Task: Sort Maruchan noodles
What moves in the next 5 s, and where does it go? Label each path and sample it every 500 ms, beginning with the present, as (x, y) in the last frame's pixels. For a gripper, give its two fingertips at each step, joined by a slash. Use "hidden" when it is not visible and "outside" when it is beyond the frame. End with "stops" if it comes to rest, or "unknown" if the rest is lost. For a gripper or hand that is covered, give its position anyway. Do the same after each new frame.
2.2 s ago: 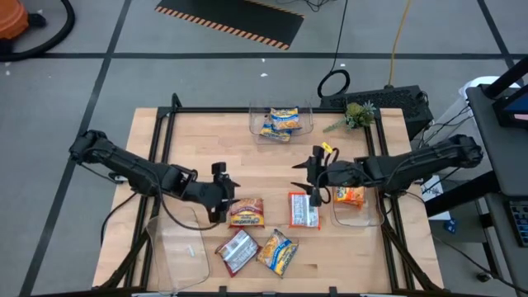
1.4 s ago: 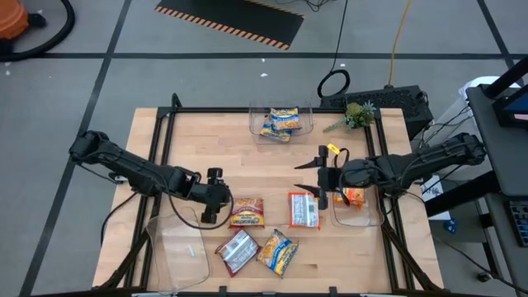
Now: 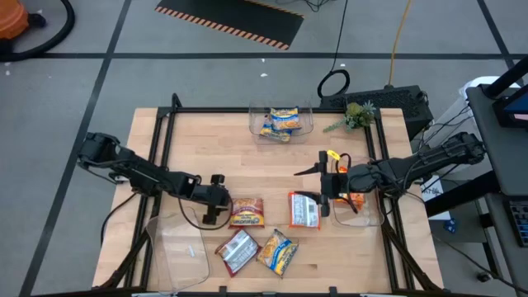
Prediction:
dark red noodle packet: (247, 213) (247, 213) (250, 211) (253, 200) (254, 196) (255, 194) (255, 195) (254, 194) (258, 193) (263, 192) (264, 192)
robot's left gripper: (230, 198)/(227, 209) (234, 200)/(232, 208) (241, 195)/(241, 195) (248, 183)/(248, 183) (248, 177)/(248, 177) (250, 177)/(250, 177) (251, 179)/(251, 179) (252, 180)/(252, 180) (249, 171)/(251, 179) (240, 169)/(243, 178) (240, 179)/(244, 190)
robot's right gripper: (295, 189)/(295, 174) (295, 189)/(294, 174) (294, 189)/(294, 173) (278, 185)/(281, 173) (269, 190)/(271, 179) (261, 196)/(263, 184) (262, 197)/(263, 189) (261, 193)/(262, 190) (263, 190)/(263, 186) stops

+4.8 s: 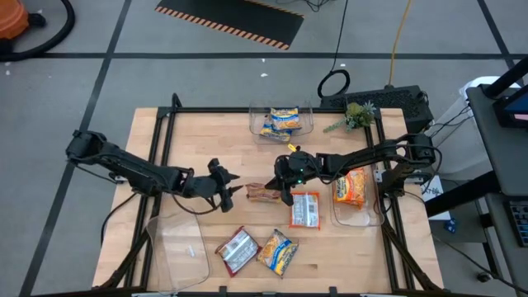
dark red noodle packet: (264, 192) (264, 192) (264, 192) (264, 192) (265, 191) (238, 196) (210, 206) (180, 232) (173, 243) (178, 246) (179, 242)
robot's left gripper: (240, 178)/(243, 187) (245, 182)/(250, 199) (256, 185)/(258, 202) (259, 192)/(260, 200) (260, 191)/(261, 198) (235, 186)/(235, 193) (204, 203)/(201, 211) (171, 225)/(167, 231) (164, 236)/(160, 243) (168, 239)/(166, 246) (175, 233)/(174, 243)
robot's right gripper: (265, 187)/(265, 187) (265, 187)/(265, 187) (265, 187)/(265, 187) (266, 185)/(266, 185) (275, 184)/(275, 184) (290, 179)/(290, 179) (290, 180)/(290, 180) stops

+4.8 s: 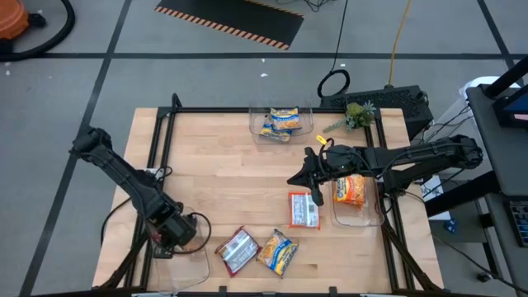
orange noodle packet: (304, 210) (304, 210) (304, 210) (304, 210) (304, 210) (304, 209) (304, 204) (304, 198) (306, 197) (305, 198) (297, 197)
robot's left gripper: (173, 236)/(172, 243) (174, 230)/(173, 245) (184, 211)/(182, 227) (204, 185)/(204, 201) (196, 185)/(199, 199) (197, 187)/(200, 201) (198, 187)/(201, 201) (198, 187)/(201, 201) (200, 188)/(203, 202) (212, 188)/(214, 202) (244, 190)/(245, 205)
robot's right gripper: (287, 182)/(287, 182) (289, 184)/(289, 184) (289, 185)/(289, 185) (290, 204)/(290, 204) (297, 218)/(297, 218) (301, 228)/(302, 222) (305, 221)/(306, 212) (308, 213)/(308, 203) (310, 210)/(310, 207) (308, 208)/(308, 208) (300, 203)/(300, 203)

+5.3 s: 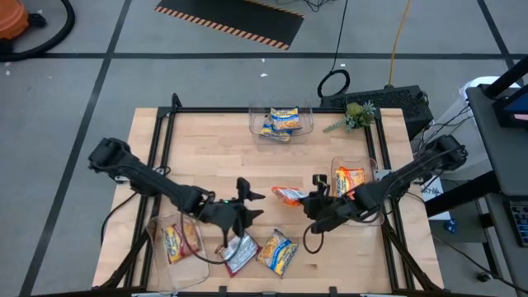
orange noodle packet: (291, 196) (288, 200) (285, 203) (285, 199) (285, 195) (285, 194) (285, 196) (285, 196) (292, 196) (303, 196) (332, 196)
robot's left gripper: (265, 197)/(263, 211) (279, 194)/(276, 212) (284, 191)/(283, 206) (285, 200)/(284, 207) (283, 194)/(282, 200) (282, 192)/(282, 198) (282, 194)/(281, 200) (281, 194)/(281, 200) (281, 195)/(281, 203) stops
robot's right gripper: (298, 199)/(298, 199) (294, 198)/(294, 198) (291, 198)/(291, 198) (291, 198)/(291, 198) (289, 198)/(289, 193) (290, 199)/(294, 183) (287, 202)/(291, 185) (289, 200)/(291, 190) (292, 201)/(294, 193) (309, 201)/(310, 194) (337, 201)/(337, 195)

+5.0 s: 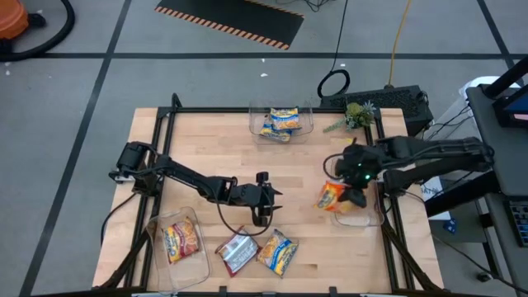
orange noodle packet: (332, 196) (350, 189) (350, 191) (350, 200) (351, 205) stops
robot's left gripper: (282, 195)/(282, 207) (282, 195)/(282, 207) (281, 195)/(281, 207) (281, 195)/(281, 207) (281, 197)/(281, 208) (282, 196)/(282, 208) (279, 200)/(279, 212) (275, 218)/(271, 229) (263, 231)/(259, 242) (247, 216)/(245, 228) (245, 224)/(238, 233)
robot's right gripper: (337, 201)/(337, 195) (358, 194)/(360, 188) (360, 198)/(362, 192) (355, 205)/(357, 200) (357, 211)/(360, 203) (344, 201)/(346, 193) (317, 188)/(318, 178) (309, 182)/(311, 172) stops

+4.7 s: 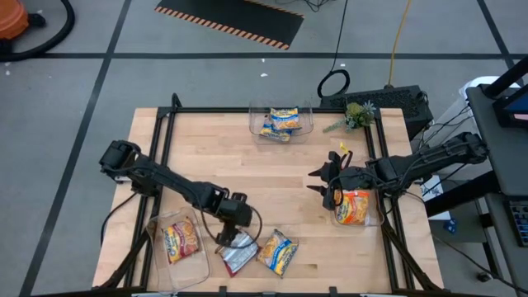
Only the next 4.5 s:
dark red noodle packet with white label: (238, 252) (238, 252) (238, 252) (238, 252) (239, 252) (244, 233) (255, 192) (261, 173) (264, 170) (263, 169)
robot's left gripper: (244, 221)/(240, 233) (246, 226)/(236, 233) (245, 230)/(235, 233) (240, 226)/(232, 228) (238, 230)/(235, 231) (248, 219)/(248, 219) (254, 181)/(254, 181) (253, 155)/(253, 155) (260, 153)/(260, 153) (261, 159)/(261, 160)
robot's right gripper: (307, 185)/(309, 175) (307, 185)/(309, 175) (307, 186)/(309, 175) (307, 185)/(309, 175) (307, 185)/(309, 175) (303, 185)/(305, 175) (293, 174)/(297, 165) (279, 181)/(282, 169) (272, 180)/(278, 163) (269, 174)/(274, 160)

